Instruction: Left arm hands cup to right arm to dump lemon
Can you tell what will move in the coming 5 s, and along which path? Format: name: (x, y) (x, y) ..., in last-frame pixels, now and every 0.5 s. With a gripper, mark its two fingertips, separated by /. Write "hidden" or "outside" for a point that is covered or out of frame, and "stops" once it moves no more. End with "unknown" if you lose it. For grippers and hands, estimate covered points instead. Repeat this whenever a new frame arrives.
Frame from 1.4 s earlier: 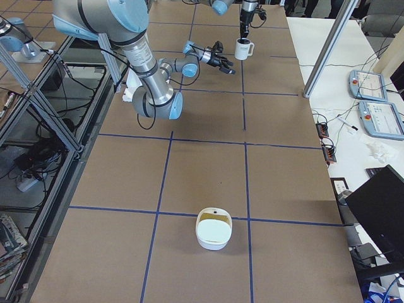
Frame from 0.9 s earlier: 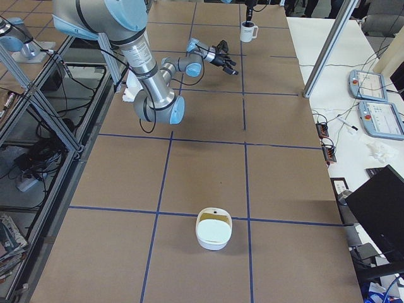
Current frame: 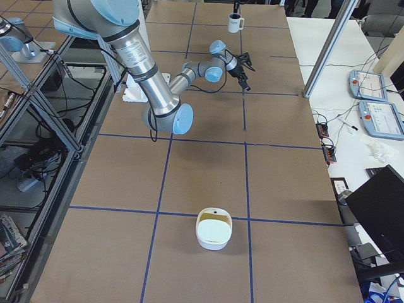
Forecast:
white mug: (235, 23) (232, 28) (228, 32) (227, 35) stops
robot's left gripper: (232, 20)/(231, 20) (228, 22)/(228, 23) (228, 28)/(228, 28) (227, 34)/(226, 35) (228, 24)/(227, 29) (233, 8)/(230, 14) outside/(228, 2) outside stops
robot's right gripper: (249, 83)/(251, 93) (256, 89)/(258, 101) (258, 94)/(263, 106) (259, 96)/(264, 109) (259, 97)/(264, 110) (259, 107)/(265, 121) (254, 146)/(263, 162) (231, 179)/(236, 200) (218, 185)/(220, 207) stops

